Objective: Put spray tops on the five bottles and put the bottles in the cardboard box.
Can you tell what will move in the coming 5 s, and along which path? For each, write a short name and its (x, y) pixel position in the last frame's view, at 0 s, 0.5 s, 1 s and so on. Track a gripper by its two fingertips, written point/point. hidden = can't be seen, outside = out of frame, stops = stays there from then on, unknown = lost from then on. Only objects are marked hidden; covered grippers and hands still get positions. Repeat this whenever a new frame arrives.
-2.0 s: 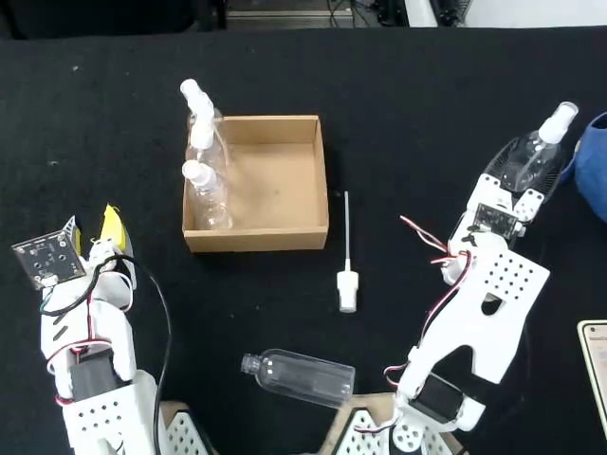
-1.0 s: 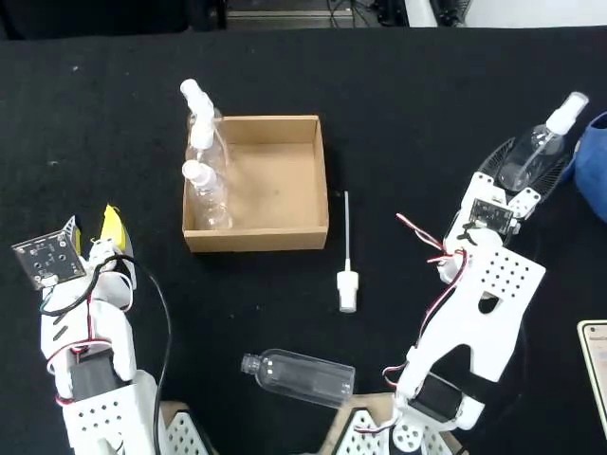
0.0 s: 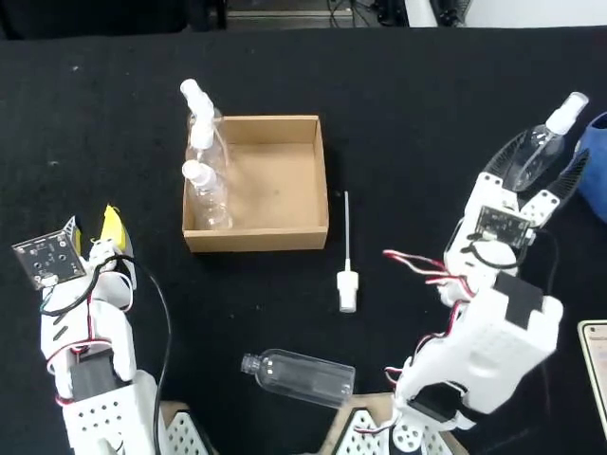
clear bottle with white spray top: (540, 146) (540, 146) (540, 146) (540, 146) (540, 146) (540, 146) (540, 146) (539, 145) (537, 143) (506, 132) (382, 107)
right gripper: (526, 131)/(588, 149) (525, 137)/(593, 153) (525, 139)/(591, 154) (530, 126)/(589, 145) (533, 117)/(586, 139) (525, 124)/(576, 147) (523, 126)/(572, 149) (523, 125)/(569, 148) (523, 123)/(563, 144) (489, 115)/(531, 132) (360, 96)/(407, 100)

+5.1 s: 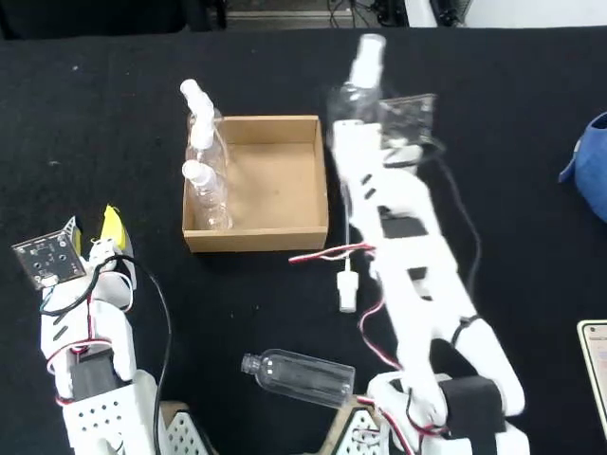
clear bottle with white spray top: (358, 102) (331, 115) (305, 128) (288, 137) (290, 139) (296, 138) stops
right gripper: (334, 92)/(382, 94) (308, 105)/(356, 104) (282, 117)/(329, 114) (265, 128)/(310, 122) (266, 131)/(310, 120) (270, 130)/(316, 115) (268, 127)/(316, 112) (271, 129)/(319, 113) (278, 143)/(326, 124) (287, 153)/(336, 132) (340, 186)/(395, 181)

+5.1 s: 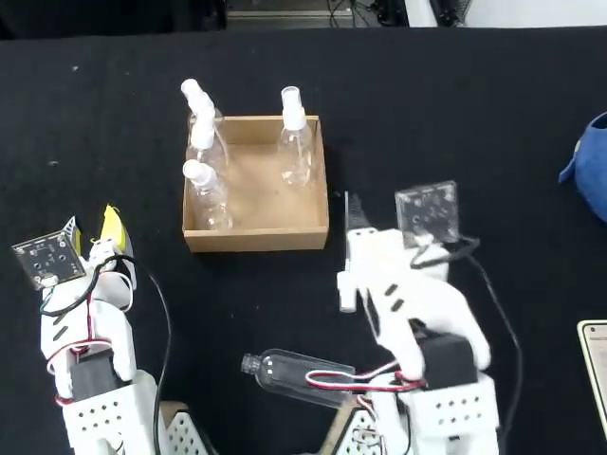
clear plastic bottle: (301, 376) (301, 376) (301, 376) (301, 376) (301, 376) hidden hidden (232, 341) (202, 332) (183, 323) (185, 320)
left gripper: (75, 215)/(108, 205) (74, 215)/(107, 205) (42, 227)/(74, 212) (34, 232)/(64, 214) (15, 230)/(46, 210) (9, 233)/(39, 212) (9, 236)/(38, 215) (8, 239)/(37, 218) (4, 263)/(32, 243) (12, 281)/(52, 263) (46, 291)/(95, 276)
right gripper: (353, 193)/(410, 192) (381, 248)/(438, 223) (270, 299)/(289, 258) (275, 337)/(289, 294) (276, 382)/(289, 336) (266, 385)/(283, 344) (239, 364)/(266, 331) (212, 342)/(249, 318) (171, 321)/(215, 303) (139, 312)/(194, 292) (213, 294)/(269, 276)

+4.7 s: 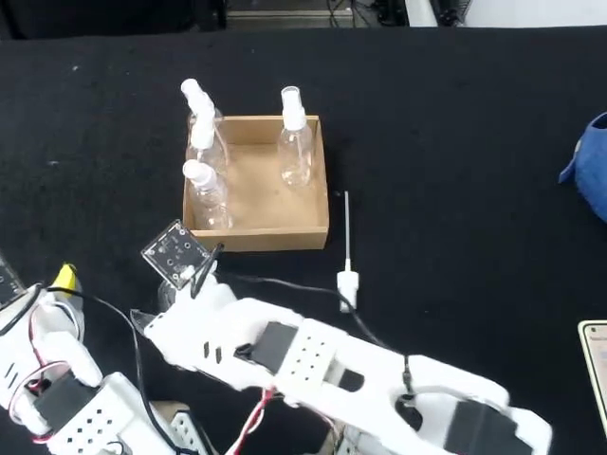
clear plastic bottle: (184, 321) (185, 320) (186, 318) (186, 318) (180, 317) (138, 308) (70, 315) (50, 331) (56, 333) (55, 326) (52, 293)
left gripper: (19, 282)/(66, 264) (64, 297)/(114, 284) (110, 310)/(163, 303) (154, 320)/(211, 317) (160, 327)/(216, 330) (118, 317)/(162, 320) (50, 329)/(97, 334) (29, 352)/(80, 355) (31, 356)/(80, 362) (29, 348)/(77, 356) (32, 317)/(80, 320)
right gripper: (131, 311)/(193, 289) (268, 283)/(320, 268) (380, 262)/(423, 253) (391, 267)/(425, 263) (391, 267)/(425, 262) (391, 266)/(425, 262) (391, 266)/(425, 262) (391, 267)/(425, 262) (391, 267)/(425, 263) (392, 267)/(426, 262) (370, 274)/(406, 268)

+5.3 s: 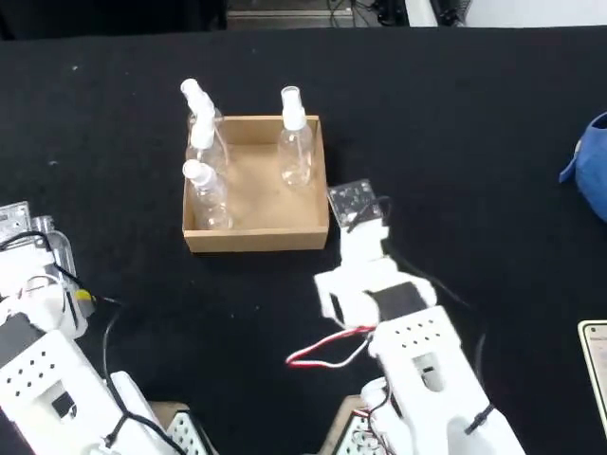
clear plastic bottle: (61, 269) (42, 227) (41, 204) (40, 181) (41, 173) stops
white spray top with tube: hidden hidden hidden (377, 260) (399, 264) (435, 270) (464, 276) (464, 283) (461, 299) hidden hidden
left gripper: (46, 296)/(91, 292) (30, 265)/(78, 246) (30, 239)/(81, 220) (30, 212)/(85, 193) (31, 202)/(87, 183) (32, 203)/(89, 186) stops
right gripper: (336, 287)/(371, 278) (339, 285)/(360, 281) (351, 281)/(372, 278) (363, 277)/(384, 276) (388, 274)/(406, 279) (422, 273)/(436, 285) (451, 276)/(458, 287) (457, 295)/(452, 276) (451, 301)/(460, 287) (459, 282)/(479, 289) (459, 278)/(479, 284)

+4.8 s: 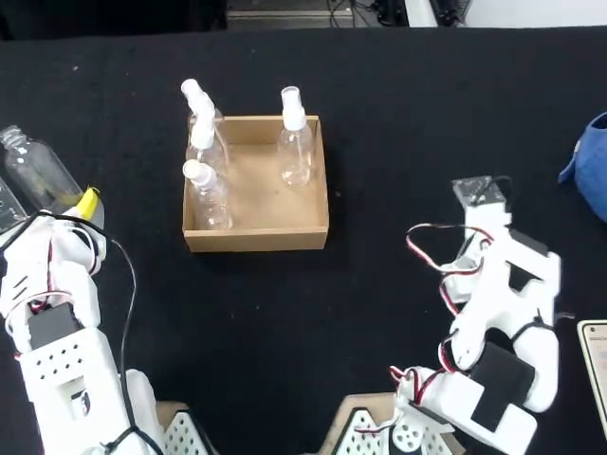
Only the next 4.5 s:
clear plastic bottle: (44, 176) (44, 176) (40, 170) (23, 170) (75, 161) (93, 163) (98, 168) (100, 171) (100, 171) (108, 169)
white spray top with tube: hidden hidden (432, 178) (363, 119) (250, 66) (154, 53) (64, 48) (16, 40) (28, 72) (85, 142)
left gripper: (33, 205)/(91, 188) (33, 205)/(91, 188) (33, 196)/(82, 174) (9, 181)/(65, 159) (63, 175)/(121, 158) (81, 174)/(135, 161) stops
right gripper: (457, 282)/(477, 289) (462, 270)/(483, 276) (423, 175)/(450, 174) (340, 93)/(381, 88) (210, 50)/(263, 30) (116, 46)/(161, 12) (33, 50)/(65, 3) (0, 49)/(14, 0) (0, 83)/(13, 28) (54, 144)/(83, 107)

